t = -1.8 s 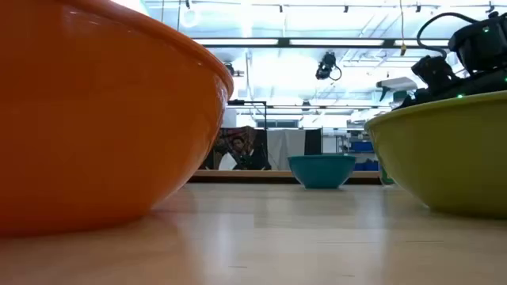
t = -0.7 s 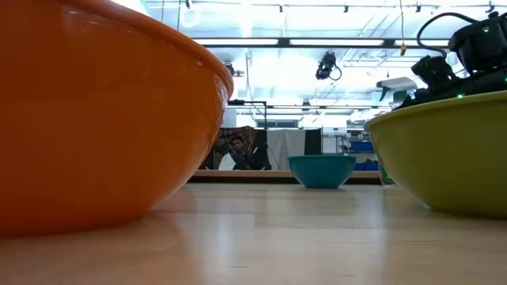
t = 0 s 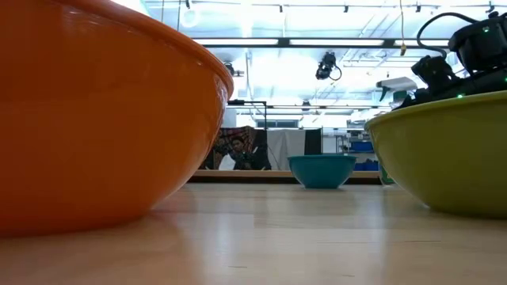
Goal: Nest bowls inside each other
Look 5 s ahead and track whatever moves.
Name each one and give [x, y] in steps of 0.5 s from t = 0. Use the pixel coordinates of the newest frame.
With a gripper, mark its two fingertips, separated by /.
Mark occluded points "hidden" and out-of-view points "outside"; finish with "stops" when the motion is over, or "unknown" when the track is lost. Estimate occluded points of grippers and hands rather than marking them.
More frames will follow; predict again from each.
robot's left gripper: [133, 77]/[119, 67] [133, 69]/[119, 59] [131, 37]/[117, 21] outside outside [116, 4]/outside [133, 29]/[126, 4] [127, 56]/[131, 36] [127, 92]/[132, 73] [125, 127]/[132, 109] [100, 154]/[100, 148]
robot's right gripper: [375, 121]/[377, 121] [375, 121]/[377, 121] [375, 121]/[377, 121] [370, 82]/[372, 89] [383, 50]/[382, 65] [380, 40]/[376, 56] [338, 33]/[338, 50] [299, 38]/[303, 54] [298, 48]/[303, 60] [301, 46]/[304, 57] [298, 43]/[301, 54]

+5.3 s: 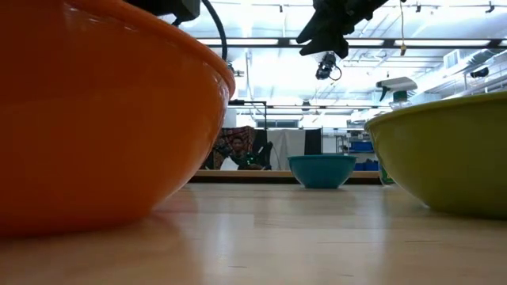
orange bowl: [90, 116] [115, 111] [168, 95] [155, 105] [156, 122] [156, 139] hidden hidden hidden hidden hidden
large red bowl: hidden hidden [144, 156] [144, 156] [149, 156] [154, 155] [157, 155] stops
robot's left gripper: [92, 155]/[92, 154] [117, 125]/[117, 125] [142, 91]/[142, 91] [130, 100]/[130, 100] [122, 121]/[122, 121] [127, 139]/[127, 139] [129, 141]/[139, 144] [144, 120]/[156, 121] [239, 82]/[249, 66] [274, 76]/[293, 50] [257, 62]/[274, 35]
robot's right gripper: [297, 43]/[300, 53] [295, 37]/[298, 49] [295, 35]/[297, 48] [290, 31]/[293, 43] [290, 38]/[294, 49] [288, 34]/[292, 46] [288, 34]/[292, 46] [296, 39]/[298, 52] [364, 72]/[364, 84] [421, 105]/[413, 118] [446, 133]/[433, 143]

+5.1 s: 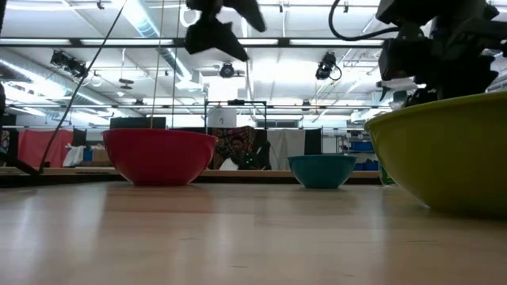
lime green bowl: [459, 152] [460, 145] [389, 105] [306, 67] [188, 67] [157, 88] [168, 90] [189, 94] [190, 97] [182, 93] [176, 97]
robot's left gripper: [251, 58]/[267, 32] [231, 42]/[245, 19] [230, 41]/[243, 19] [205, 1]/outside outside [160, 12]/outside [119, 49]/[136, 47] [149, 61]/[169, 54] [153, 76]/[172, 73] [164, 85]/[165, 85] [145, 95]/[146, 95]
robot's right gripper: [448, 138]/[435, 147] [446, 177]/[440, 179] [438, 166]/[438, 167] [296, 102]/[296, 103] [200, 82]/[201, 82] [178, 107]/[178, 108] [191, 102]/[192, 102] [214, 104]/[214, 104] [207, 97]/[208, 97] [204, 90]/[209, 95] [230, 73]/[242, 87]

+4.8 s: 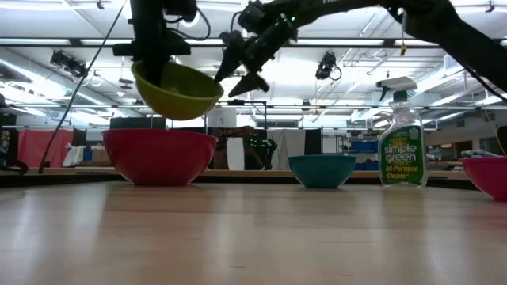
lime green bowl: [177, 91] [172, 110] [167, 129] [162, 145] hidden hidden hidden hidden hidden hidden hidden
robot's left gripper: [154, 91]/[155, 91] [143, 114]/[143, 114] [147, 142]/[148, 142] [143, 136]/[156, 139] [151, 114]/[164, 115] [184, 109]/[196, 107] [228, 98]/[241, 86] [233, 93]/[250, 77] stops
robot's right gripper: [217, 82]/[229, 96] [246, 48]/[256, 61] [246, 39]/[254, 52] [249, 43]/[257, 55] [253, 46]/[261, 59] [269, 61]/[276, 71] [308, 89]/[316, 97] [339, 146]/[349, 146] [339, 165]/[348, 166] [339, 177]/[342, 177] [334, 166]/[334, 166]

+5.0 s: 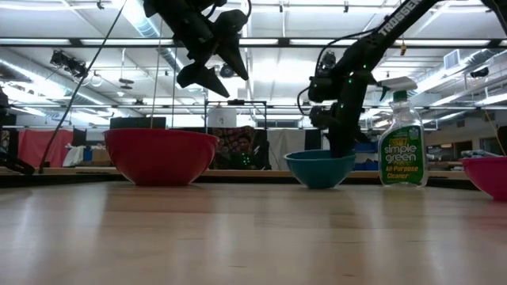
teal bowl: [320, 168] [313, 142] [285, 123] [268, 110] [251, 96] [232, 82] [206, 70] [176, 94] [161, 123] [160, 144] hidden
robot's left gripper: [231, 95]/[248, 78] [230, 96]/[249, 77] [238, 99]/[259, 79] [240, 110]/[255, 98] [236, 112]/[238, 111] [223, 98]/[225, 97] [192, 82]/[193, 81] [152, 101]/[154, 100] [150, 133]/[152, 133] [152, 155]/[153, 155] [147, 157]/[159, 158]
robot's right gripper: [334, 166]/[334, 166] [325, 143]/[326, 143] [301, 130]/[301, 130] [275, 110]/[276, 112] [260, 84]/[268, 102] [276, 71]/[286, 88] [295, 70]/[305, 85] [294, 71]/[305, 85] [287, 61]/[297, 77] stops

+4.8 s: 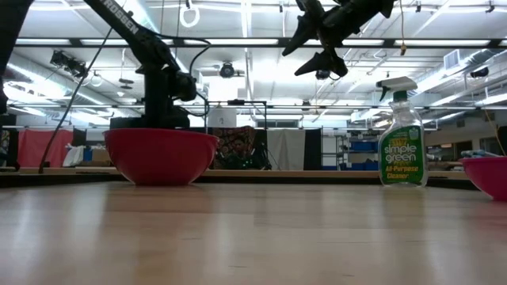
small pink bowl: [500, 177] [500, 177] [500, 177] [500, 177] [500, 177] [497, 178] [465, 166] [397, 136] [330, 107] [286, 83] [278, 69]
robot's left gripper: [155, 157]/[161, 158] [147, 137]/[162, 138] [153, 111]/[169, 111] [193, 88]/[207, 78] [200, 76]/[216, 63] [200, 76]/[216, 62] [200, 75]/[217, 63] [224, 80]/[244, 61] [249, 81]/[273, 66] [248, 73]/[272, 66] [253, 73]/[263, 70]
robot's right gripper: [284, 55]/[294, 74] [298, 68]/[309, 85] [297, 68]/[308, 84] [409, 94]/[405, 105] [493, 149]/[474, 154] [485, 173]/[477, 174] [490, 170]/[489, 170] [400, 133]/[400, 134] [315, 102]/[317, 102] [305, 85]/[306, 86] [298, 76]/[300, 78]

